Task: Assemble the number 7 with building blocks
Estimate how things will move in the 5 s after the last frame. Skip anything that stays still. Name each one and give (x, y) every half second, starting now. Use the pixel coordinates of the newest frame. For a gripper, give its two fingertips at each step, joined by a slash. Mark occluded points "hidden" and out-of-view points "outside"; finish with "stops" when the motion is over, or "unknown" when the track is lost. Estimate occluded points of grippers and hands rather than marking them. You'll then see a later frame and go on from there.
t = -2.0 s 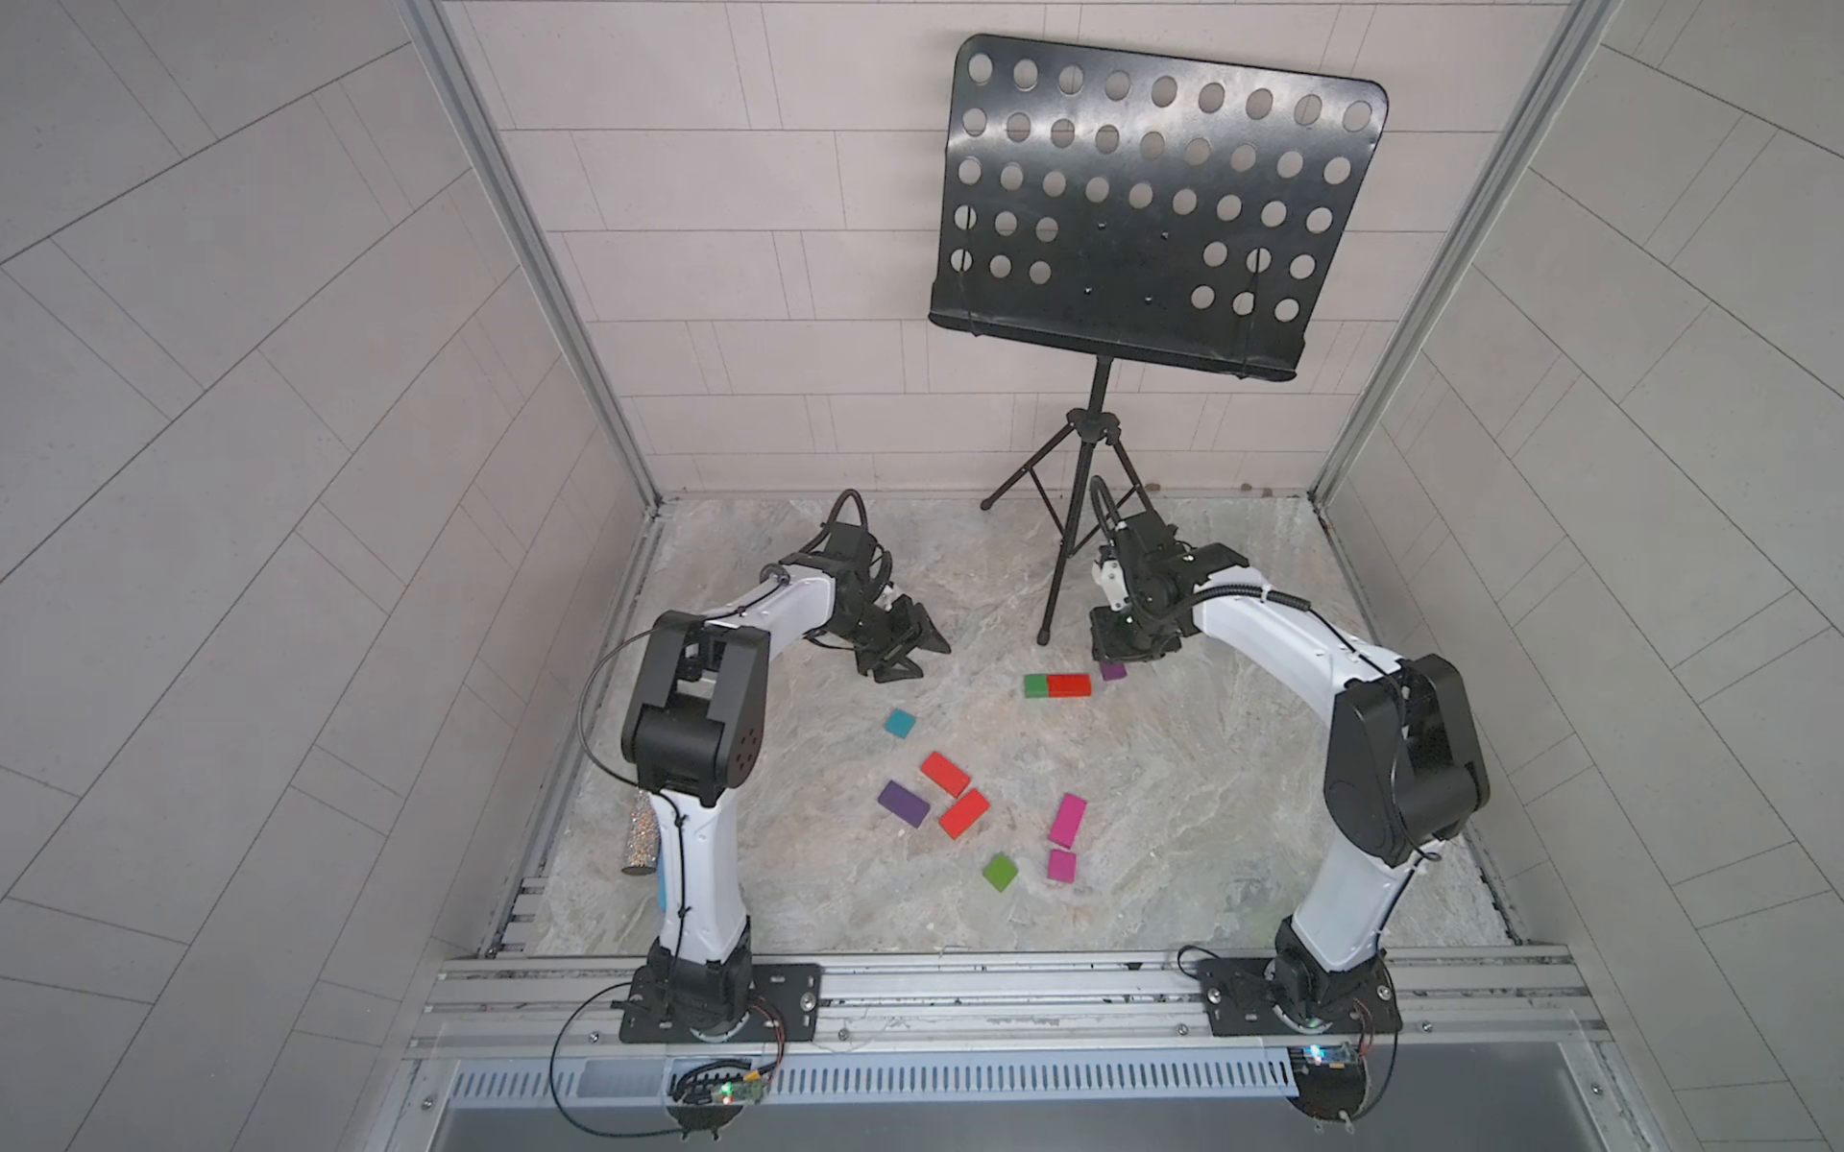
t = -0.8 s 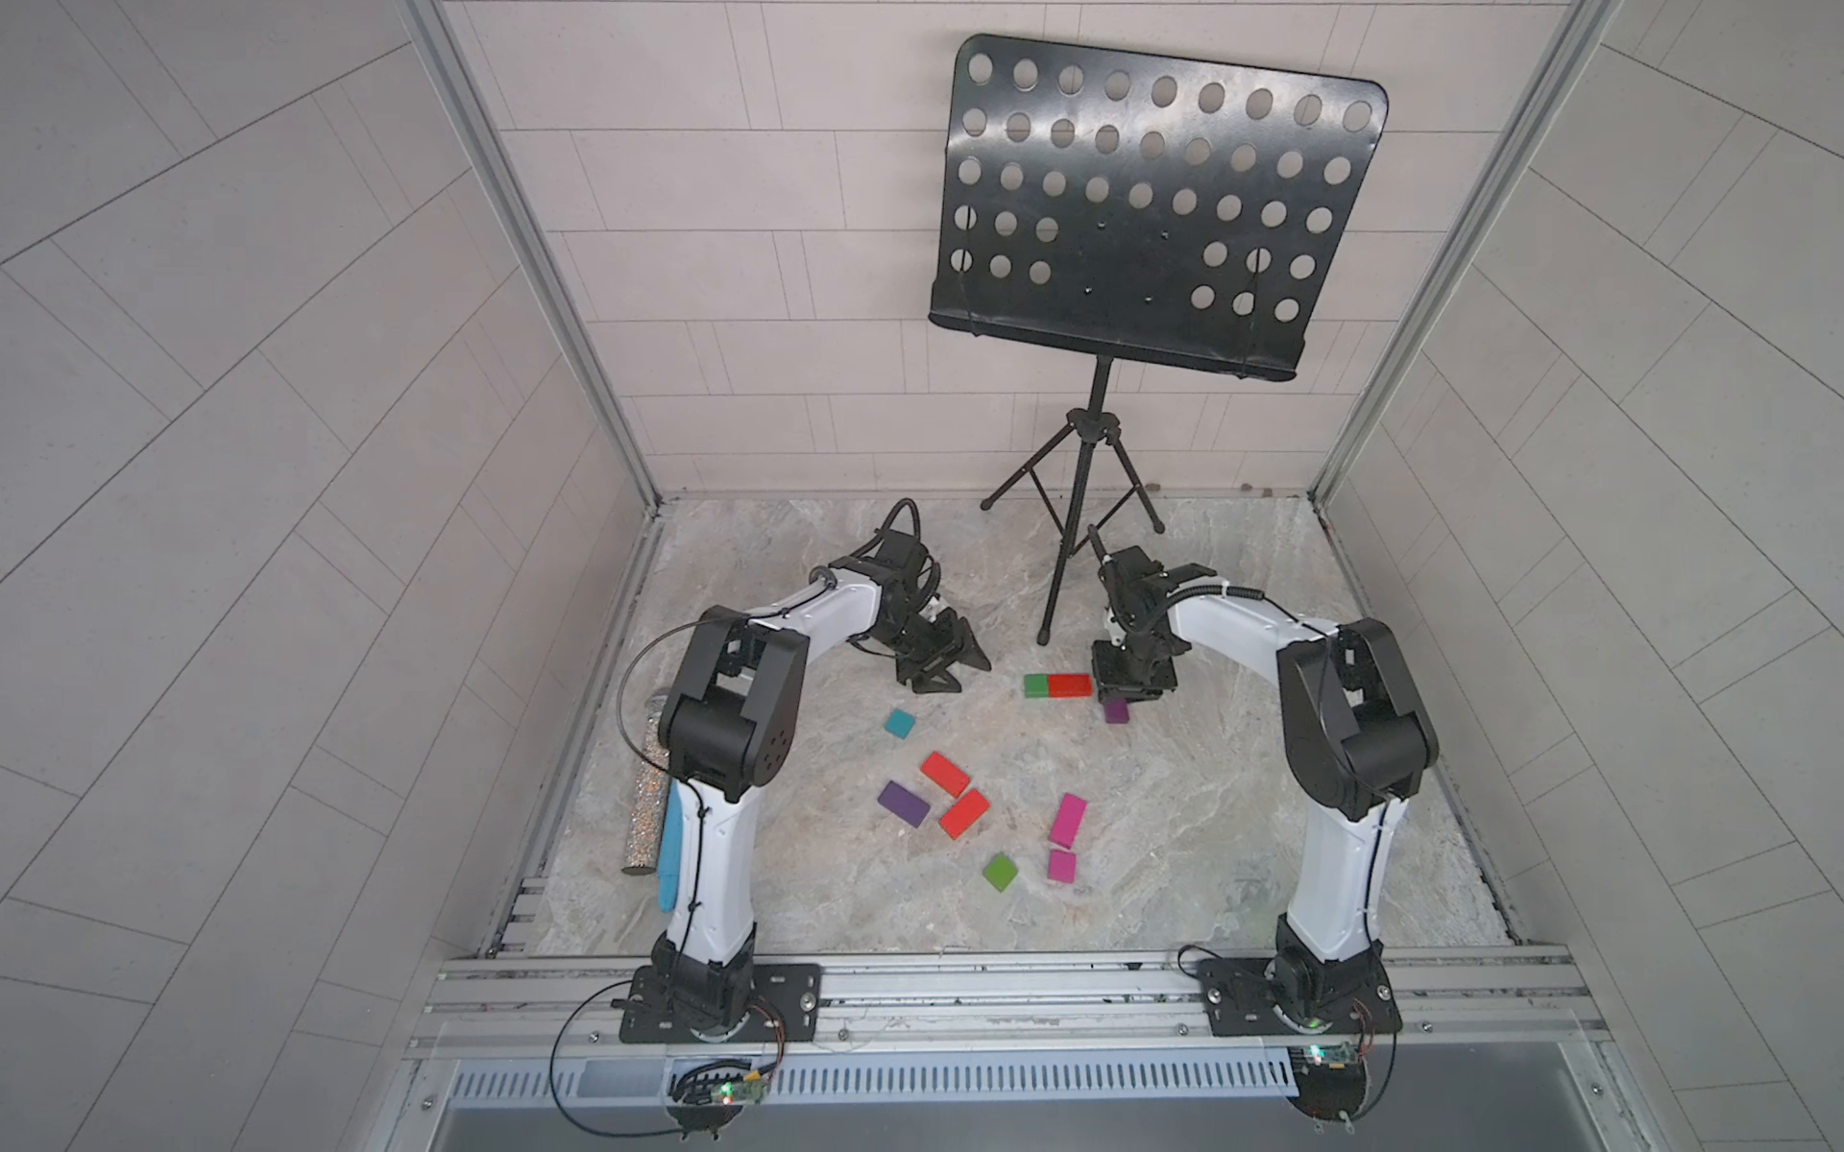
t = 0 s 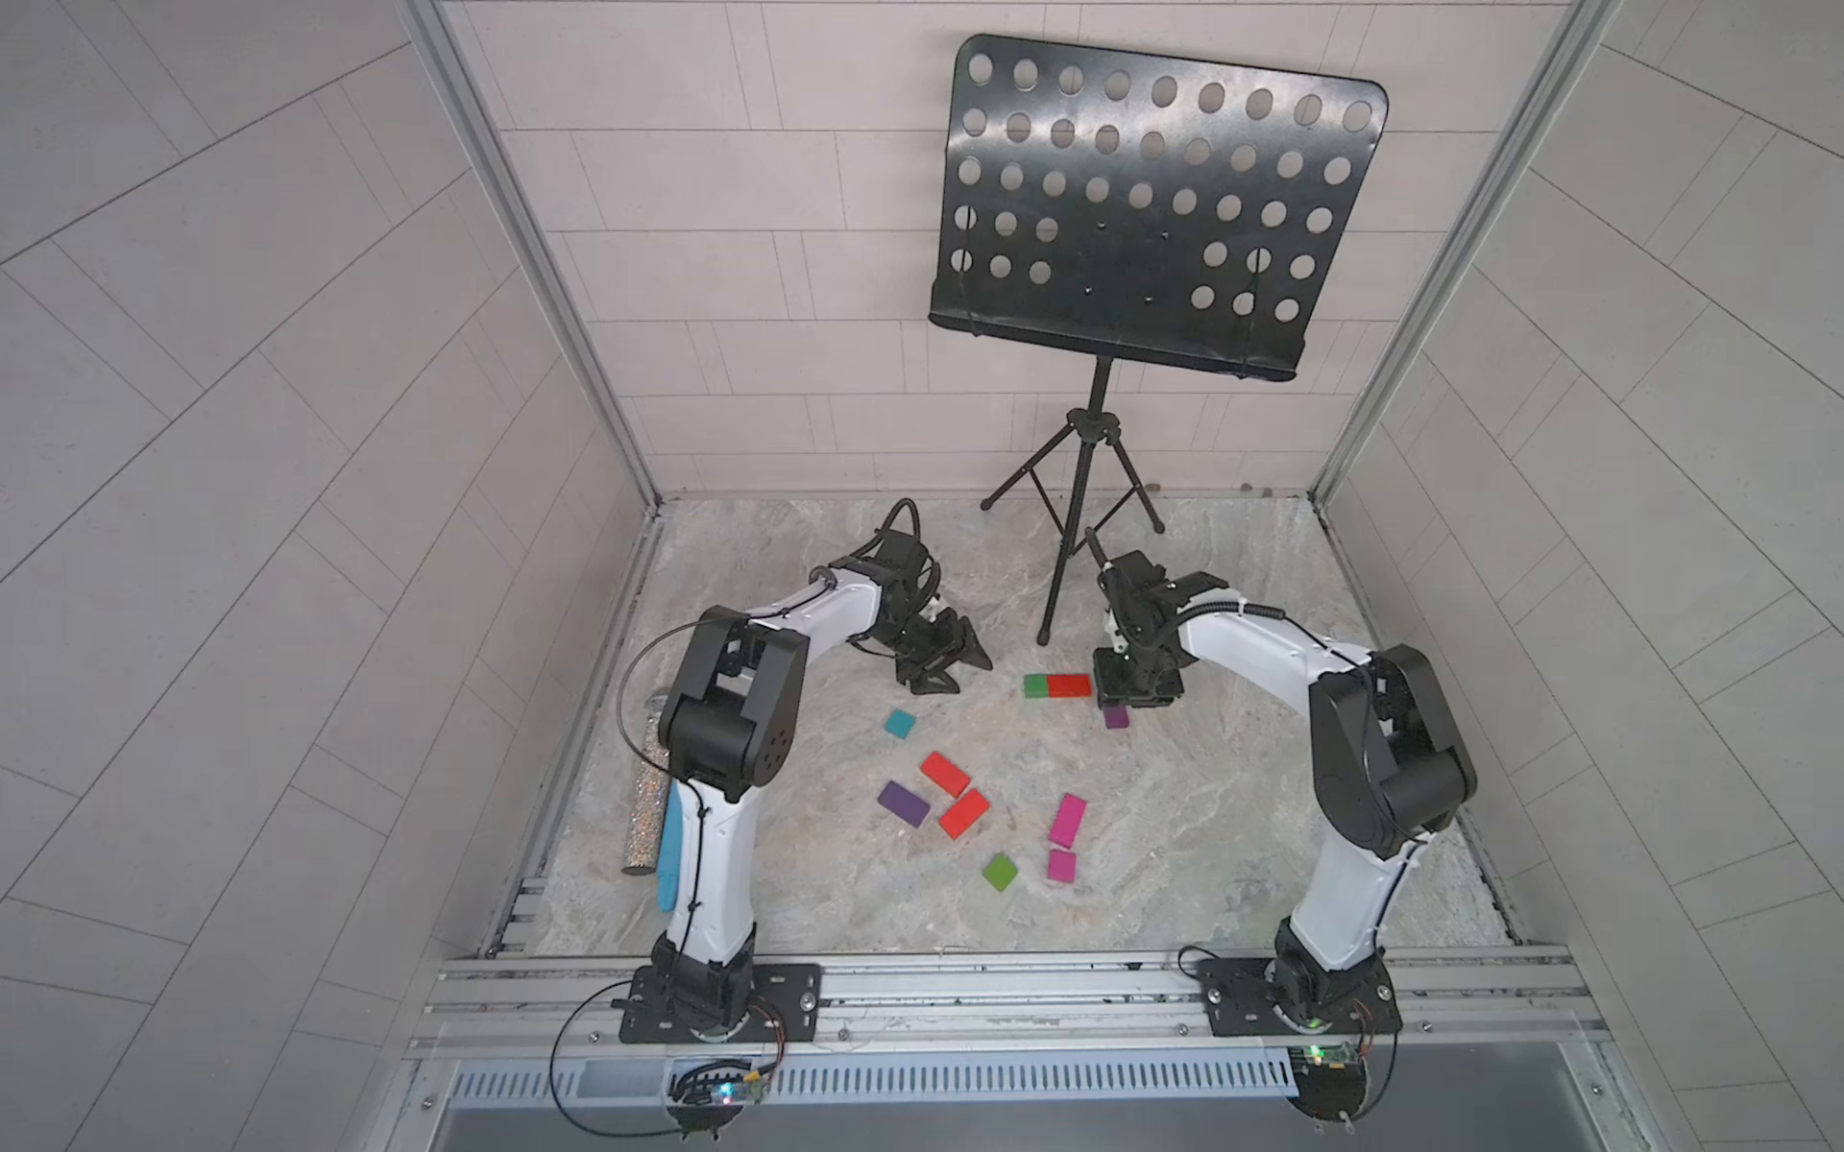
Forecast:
left gripper: (959, 688)/(991, 668) (954, 694)/(999, 664) (951, 697)/(1003, 661) (951, 697)/(1003, 660) (951, 697)/(1003, 660) (951, 697)/(1003, 660) (953, 697)/(1003, 660) (954, 697)/(1004, 658) (954, 696)/(1006, 657) (949, 696)/(1002, 660) (926, 704)/(984, 675)
right gripper: (1101, 706)/(1132, 706) (1101, 713)/(1132, 713) (1100, 715)/(1131, 714) (1098, 711)/(1126, 708) (1095, 711)/(1126, 708) (1093, 709)/(1124, 706) (1090, 708)/(1121, 706) (1088, 707)/(1121, 706) (1085, 703)/(1123, 703) (1078, 701)/(1127, 702) (1067, 738)/(1117, 742)

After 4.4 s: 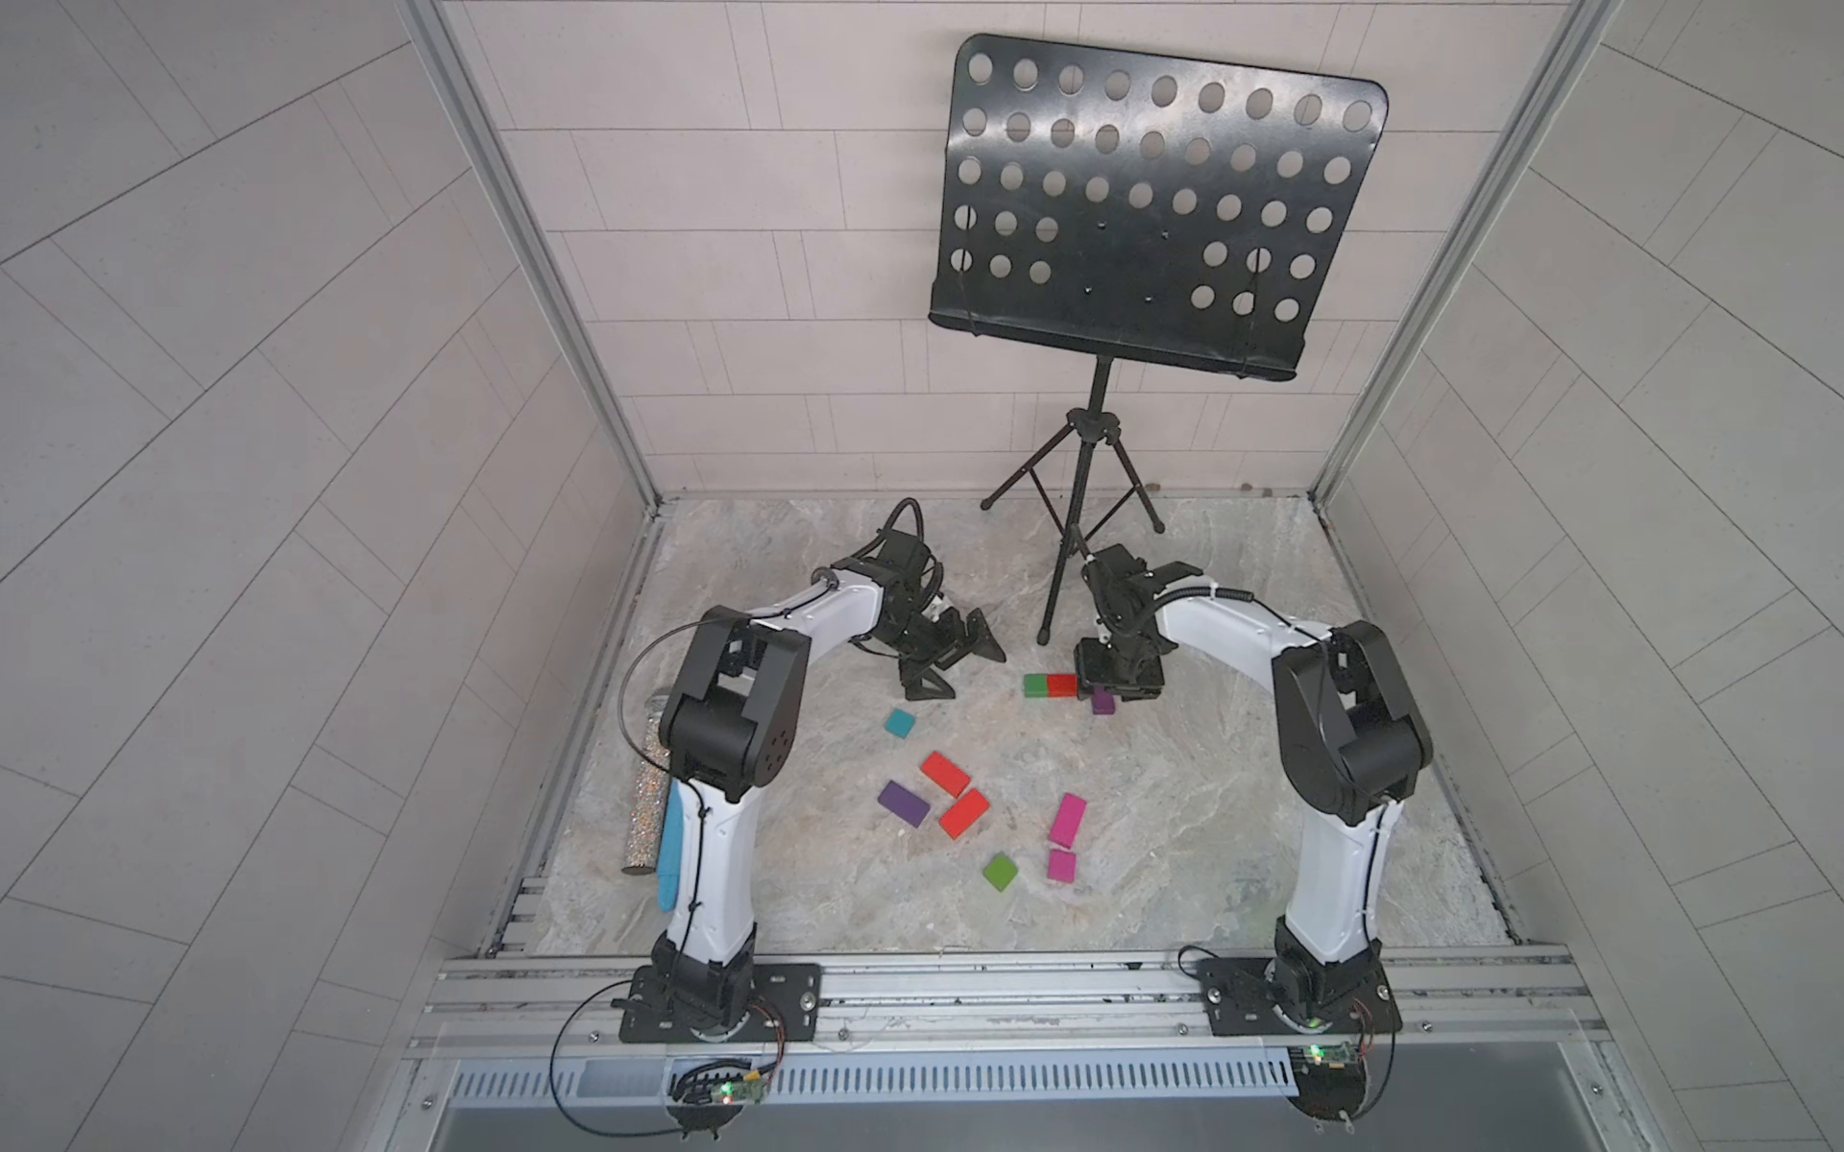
long magenta block: (1066, 821) (1066, 821) (1066, 821) (1066, 821) (1064, 821) (1086, 773) (1109, 735) stops
left gripper: (954, 694)/(1006, 657) (931, 703)/(987, 672) (908, 711)/(969, 687) (885, 720)/(951, 703) (885, 733)/(948, 716) stops
right gripper: (1080, 694)/(1129, 694) (1069, 731)/(1119, 734) (1057, 767)/(1108, 775) (1046, 804)/(1098, 815) (1046, 810)/(1086, 817) (1069, 766)/(1106, 772) (1092, 730)/(1128, 734) stops

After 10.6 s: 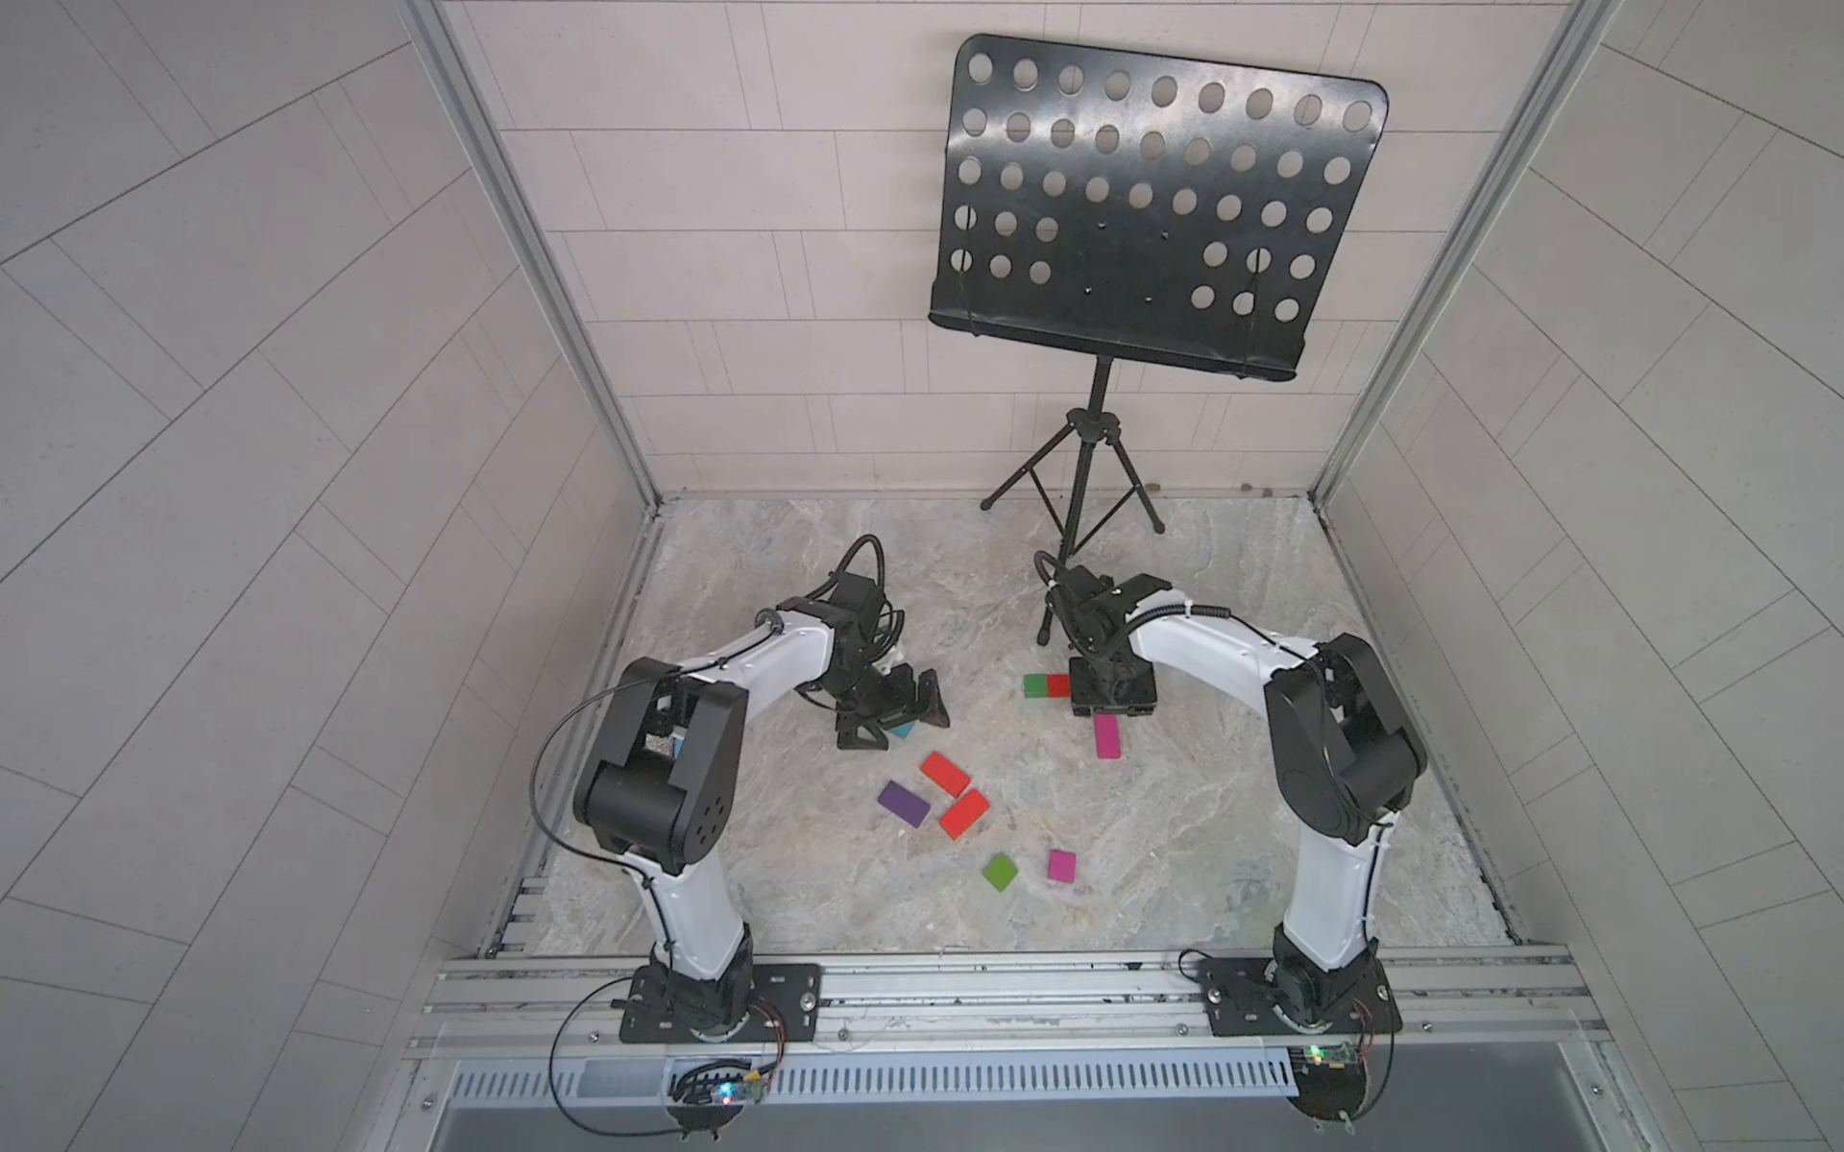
small magenta block: (1060, 864) (1060, 864) (1060, 864) (1060, 864) (1060, 864) hidden hidden hidden (1121, 775) stops
left gripper: (885, 746)/(948, 726) (874, 746)/(935, 724) (860, 751)/(923, 727) (848, 763)/(913, 740) stops
right gripper: (1078, 711)/(1135, 711) (1070, 751)/(1130, 749) (1055, 804)/(1115, 803) (1035, 857)/(1095, 859) (1037, 876)/(1089, 876) (1059, 834)/(1102, 836) (1091, 793)/(1129, 796) (1115, 775)/(1152, 776) (1106, 780)/(1142, 780) stops

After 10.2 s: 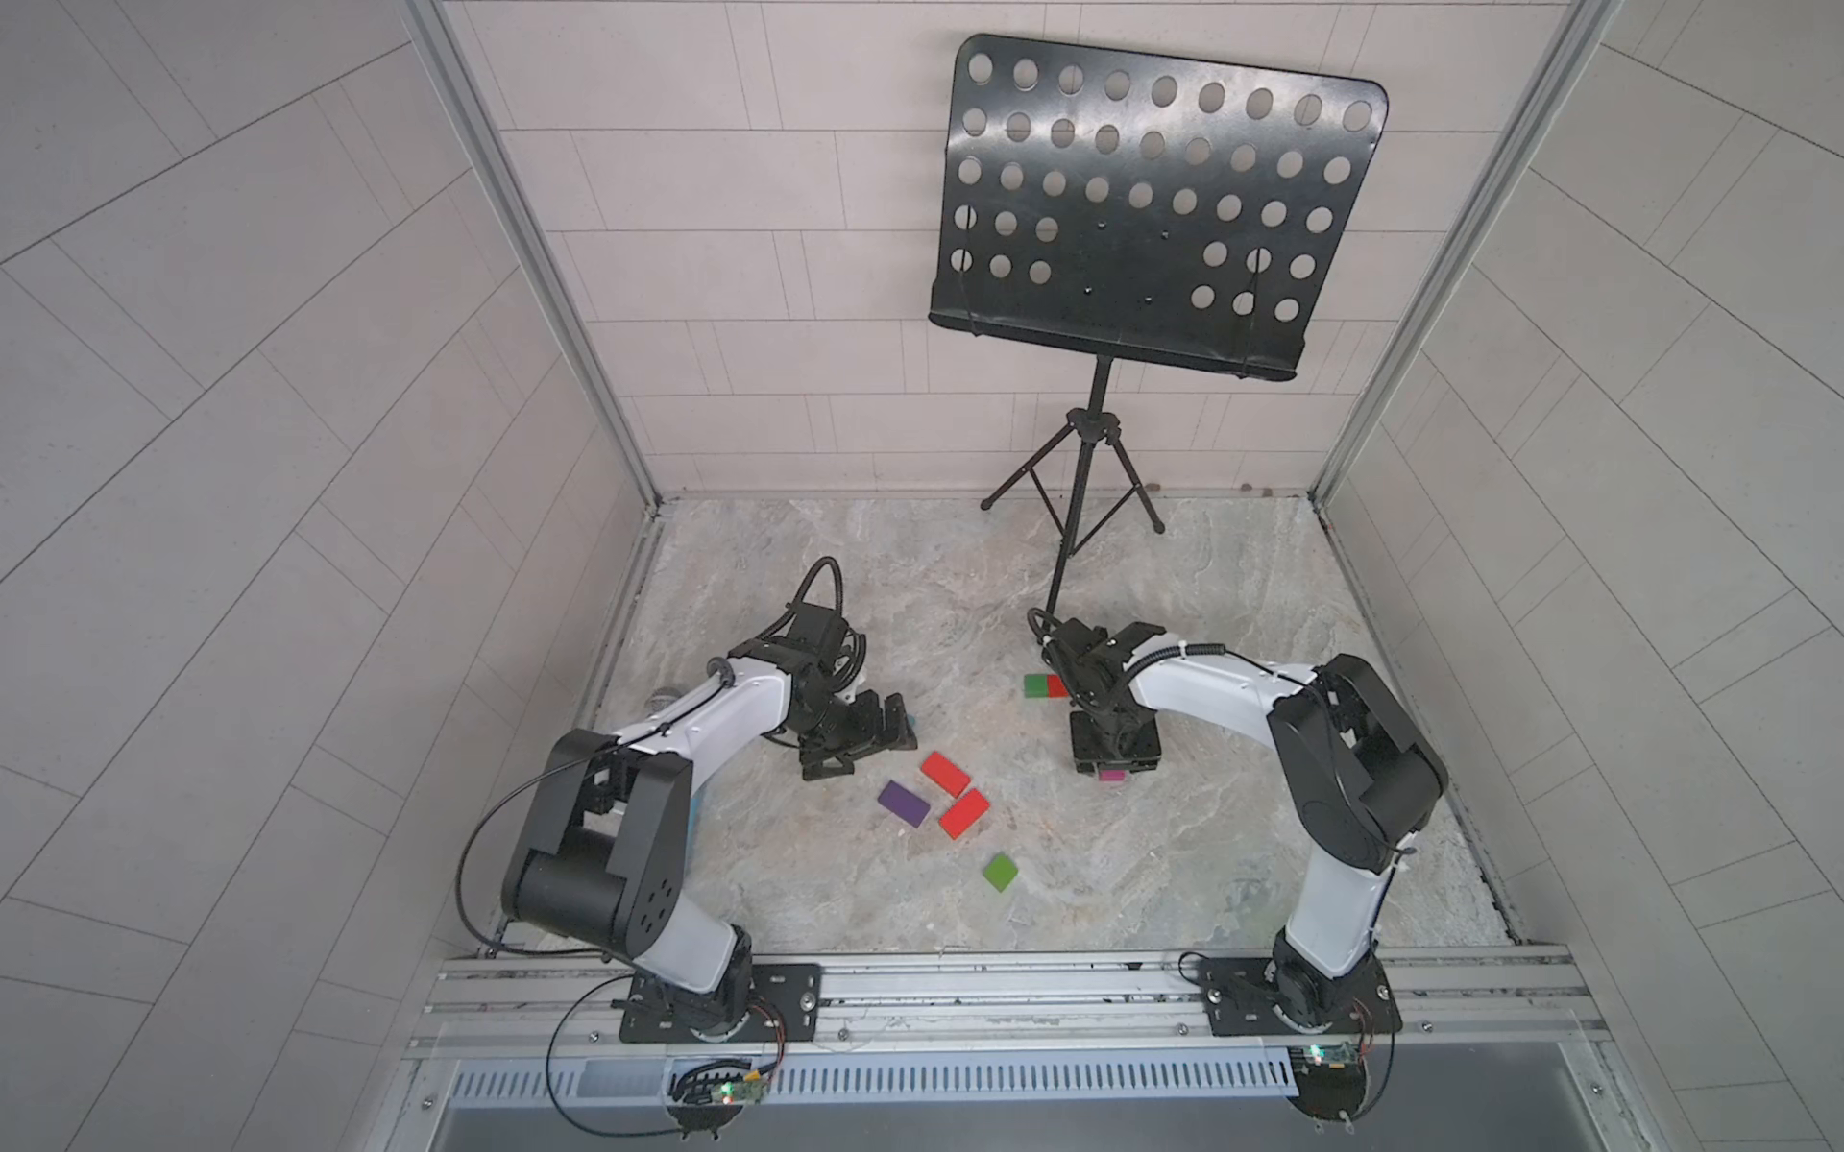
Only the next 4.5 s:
left gripper: (850, 769)/(913, 746) (850, 769)/(913, 746) (836, 755)/(899, 732) (844, 729)/(911, 717) (856, 729)/(919, 732) (865, 723)/(922, 726) (868, 714)/(913, 717) (870, 706)/(905, 708) (867, 688)/(902, 688) (870, 694)/(905, 691)
right gripper: (1083, 769)/(1138, 769) (1075, 729)/(1132, 732) (1078, 700)/(1135, 700) (1075, 691)/(1132, 691) (1092, 694)/(1147, 697) (1099, 692)/(1154, 698) (1094, 686)/(1149, 692) (1089, 680)/(1144, 685) (1020, 700)/(1049, 717) (1017, 703)/(1043, 720)

